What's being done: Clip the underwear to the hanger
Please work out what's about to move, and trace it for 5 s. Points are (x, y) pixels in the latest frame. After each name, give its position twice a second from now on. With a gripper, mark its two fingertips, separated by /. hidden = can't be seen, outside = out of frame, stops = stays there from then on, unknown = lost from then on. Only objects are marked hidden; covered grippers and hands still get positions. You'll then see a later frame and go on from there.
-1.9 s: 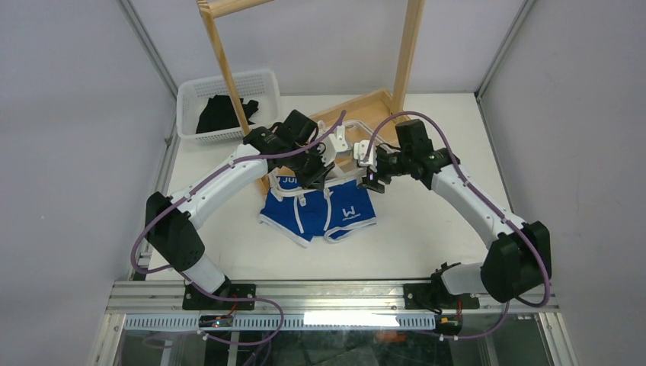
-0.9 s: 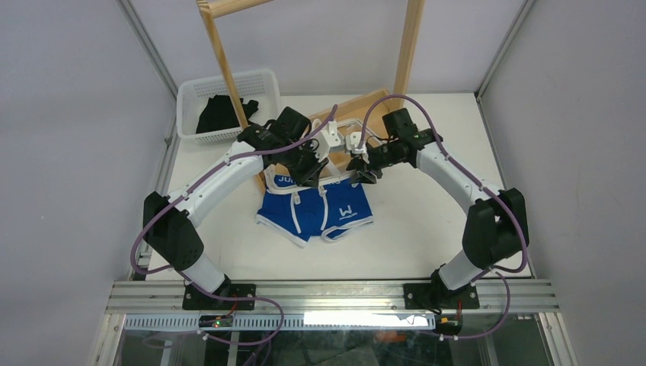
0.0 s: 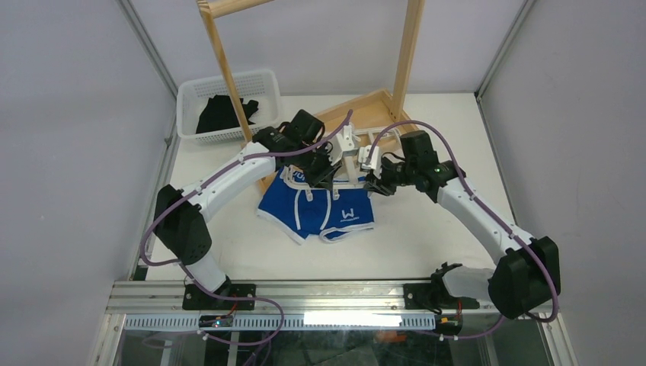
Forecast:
robot's left gripper: (331, 184)/(332, 187) (338, 171)/(339, 173) (334, 170)/(335, 173) (333, 173)/(334, 176) (332, 173)/(333, 177) (332, 152)/(338, 171) (352, 163)/(357, 183) (362, 168)/(366, 185) (375, 160)/(379, 178) (379, 169)/(382, 185) (381, 177)/(383, 187)
robot's right gripper: (363, 188)/(363, 181) (360, 183)/(365, 169) (380, 182)/(392, 178) (397, 163)/(402, 175) (397, 156)/(399, 166) (390, 152)/(391, 159) (390, 158)/(391, 161) (392, 163)/(393, 166) stops

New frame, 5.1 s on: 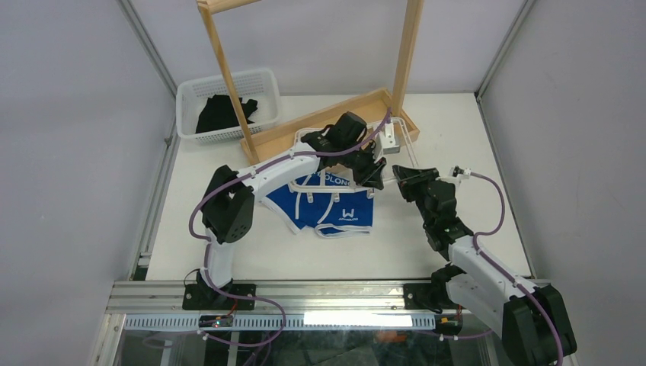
white plastic clip hanger: (353, 156) (350, 152) (343, 148) (337, 146) (334, 146) (333, 145) stops
robot's left gripper: (382, 183)/(383, 187) (377, 179)/(377, 182) (368, 170)/(369, 173) (358, 170)/(359, 173) (357, 171)/(357, 174) (354, 169)/(355, 172) stops
robot's right gripper: (393, 166)/(394, 169) (393, 168)/(399, 174) (368, 196)/(377, 186) (353, 200)/(359, 184) (347, 193)/(352, 176) (344, 190)/(349, 171) (341, 185)/(344, 167) stops

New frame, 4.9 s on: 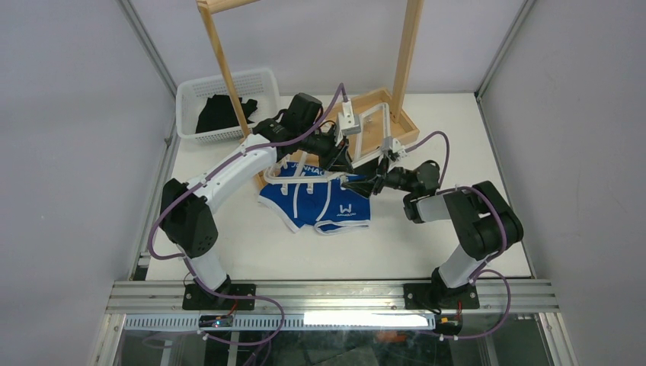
robot's left gripper: (353, 167)/(353, 170) (352, 166)/(353, 169) (351, 167)/(352, 170) (351, 167)/(352, 170) (351, 167)/(352, 170) (351, 167)/(352, 170) (351, 167)/(352, 170) (351, 167)/(352, 170) (351, 167)/(351, 170) (352, 155)/(354, 166) (325, 158)/(336, 173)
robot's right gripper: (341, 181)/(343, 168) (339, 183)/(341, 169) (340, 175)/(340, 172) (339, 177)/(340, 171) (338, 182)/(339, 168) (337, 182)/(339, 168) (336, 181)/(339, 168) (337, 177)/(338, 173) (338, 174)/(338, 174) (339, 175)/(339, 175) (338, 165)/(338, 165)

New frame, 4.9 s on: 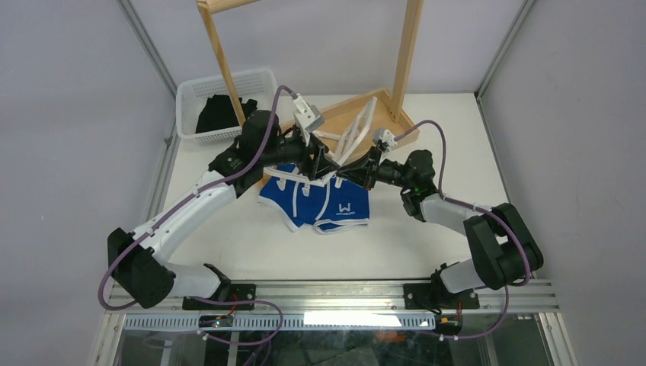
blue underwear with white trim: (317, 198) (318, 198) (319, 198) (323, 198) (330, 198) (338, 198) stops
white plastic clip hanger: (322, 143) (324, 147) (326, 152) (330, 155) (339, 155) (347, 155) (352, 156) stops
robot's left gripper: (330, 150)/(340, 166) (324, 204)/(337, 215) (320, 209)/(334, 217) (308, 206)/(324, 209) (309, 195)/(326, 196) (305, 180)/(322, 181) (299, 181)/(319, 181) (311, 194)/(328, 194) (312, 189)/(329, 187) (310, 181)/(329, 180) (315, 184)/(332, 183)
robot's right gripper: (338, 169)/(338, 169) (339, 155)/(339, 155) (340, 159)/(340, 159) (346, 172)/(346, 172) (350, 173)/(351, 173) (353, 172)/(353, 172) (350, 180)/(350, 179) (348, 179)/(348, 178) (352, 189)/(352, 188) stops

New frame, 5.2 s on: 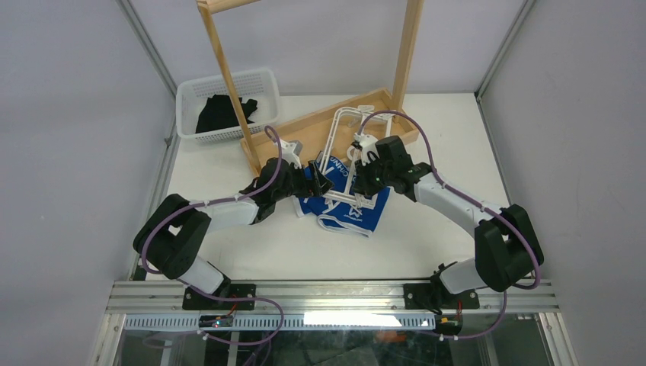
white plastic clip hanger: (355, 156) (356, 156) (360, 156) (365, 157) (368, 160) (370, 164) (372, 167) (374, 165) (371, 154) (358, 146) (362, 139)
robot's left gripper: (315, 184)/(333, 184) (317, 184)/(332, 184) (323, 170)/(325, 170) (327, 151)/(327, 151) (326, 135)/(327, 135) (307, 153)/(317, 153) (299, 150)/(310, 150) (296, 153)/(307, 153) (295, 151)/(306, 151) (298, 154)/(310, 157) (316, 159)/(326, 168)
robot's right gripper: (353, 189)/(354, 189) (353, 189)/(353, 188) (350, 184)/(350, 184) (347, 179)/(347, 179) (337, 170)/(338, 170) (345, 173)/(349, 171) (339, 154)/(354, 156) (336, 159)/(345, 161) (342, 156)/(346, 158) (343, 140)/(346, 142) (359, 123)/(361, 126)

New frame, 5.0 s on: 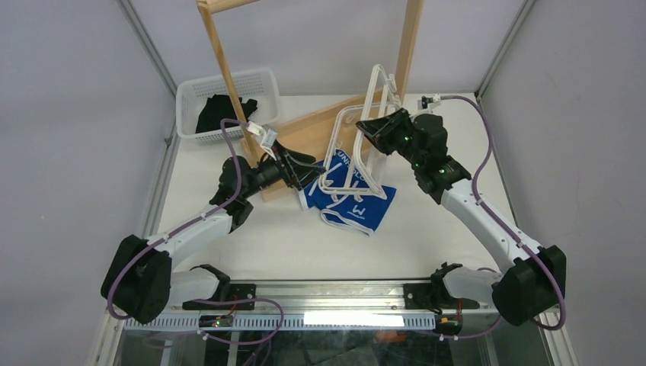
blue underwear with white trim: (348, 193) (348, 193) (348, 193) (348, 193) (347, 194) (341, 183) (336, 175) (332, 170) (327, 164) (322, 159) (322, 159)
white plastic clip hanger: (362, 139) (361, 133) (360, 133) (360, 132) (366, 132) (355, 132) (349, 126) (349, 119) (339, 114) (328, 110) (325, 112)
robot's left gripper: (315, 158)/(325, 168) (339, 161)/(349, 176) (356, 148)/(368, 151) (375, 160)/(386, 159) (378, 162)/(381, 162) (348, 147)/(353, 147) (338, 140)/(343, 140) (339, 130)/(345, 131) (330, 120)/(337, 121) (325, 122)/(332, 123) (321, 129)/(327, 129)
robot's right gripper: (359, 124)/(360, 126) (366, 115)/(366, 118) (368, 116)/(368, 118) (368, 116)/(369, 119) (381, 128)/(382, 131) (420, 148)/(427, 153) (410, 172)/(426, 174) (380, 195)/(390, 190) (377, 183)/(386, 175) (340, 181)/(352, 164) (328, 168)/(342, 151)

